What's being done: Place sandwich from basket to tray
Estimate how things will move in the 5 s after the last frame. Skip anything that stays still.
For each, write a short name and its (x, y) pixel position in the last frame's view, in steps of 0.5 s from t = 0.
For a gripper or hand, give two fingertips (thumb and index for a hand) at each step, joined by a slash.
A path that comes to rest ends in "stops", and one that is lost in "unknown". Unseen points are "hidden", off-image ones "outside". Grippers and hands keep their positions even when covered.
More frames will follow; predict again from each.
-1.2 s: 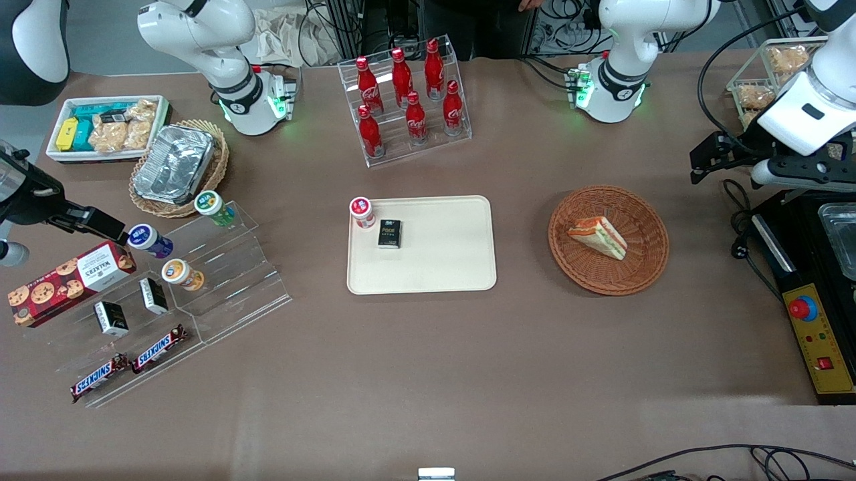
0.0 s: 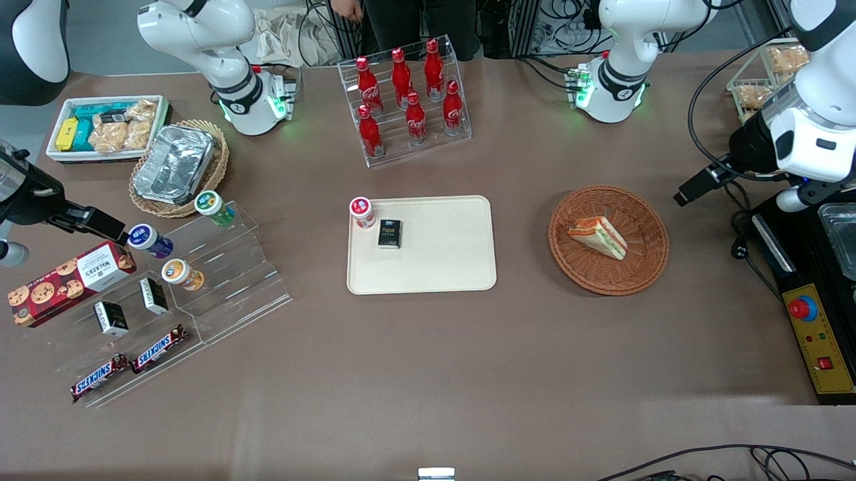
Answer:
wrapped triangular sandwich: (599, 238) (599, 238) (599, 238) (599, 238) (599, 238) (599, 238) (605, 238) (620, 229) (613, 214) (559, 209) (510, 210)
human hand on the left: (358, 15)/(353, 21) (392, 10)/(386, 17) (459, 9)/(452, 16) (421, 11)/(415, 18) (383, 13)/(378, 20) (368, 11)/(363, 18) (391, 11)/(386, 19) (430, 11)/(426, 19) (445, 9)/(440, 17) (429, 8)/(424, 16) (415, 3)/(410, 9)
gripper: (681, 202)/(718, 180) (649, 212)/(672, 180) (632, 217)/(651, 183) (608, 236)/(622, 204) (595, 244)/(607, 214) (589, 243)/(601, 219) (593, 240)/(598, 230) (615, 217)/(620, 210) (613, 202)/(621, 197) (551, 187)/(561, 186) (507, 186)/(516, 188)

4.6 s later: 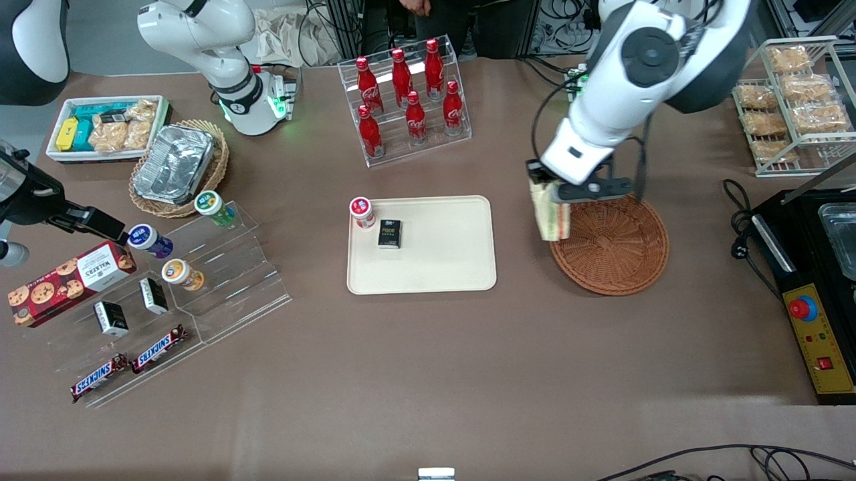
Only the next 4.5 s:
wrapped triangular sandwich: (550, 208) (503, 210) (483, 231) (479, 235) stops
human hand on the left: (428, 8)/(423, 16) (413, 3)/(408, 8) (413, 3)/(408, 8) (418, 7)/(412, 14) (424, 12)/(419, 21) (424, 12)/(419, 20) (421, 7)/(416, 15) (419, 7)/(413, 15) (411, 11)/(407, 19) (398, 11)/(394, 19)
human hand on the right: outside outside outside outside (540, 7)/(546, 12) (538, 5)/(543, 11) (526, 15)/(531, 23) (520, 13)/(526, 21) (511, 13)/(516, 21) (498, 15)/(503, 23)
gripper: (542, 187)/(552, 186) (501, 185)/(511, 187) (482, 208)/(490, 209) (470, 221)/(477, 221) (474, 225)/(481, 226) (468, 227)/(492, 228) (465, 236)/(504, 236) (534, 245)/(580, 242) (626, 228)/(678, 226) (657, 203)/(710, 204)

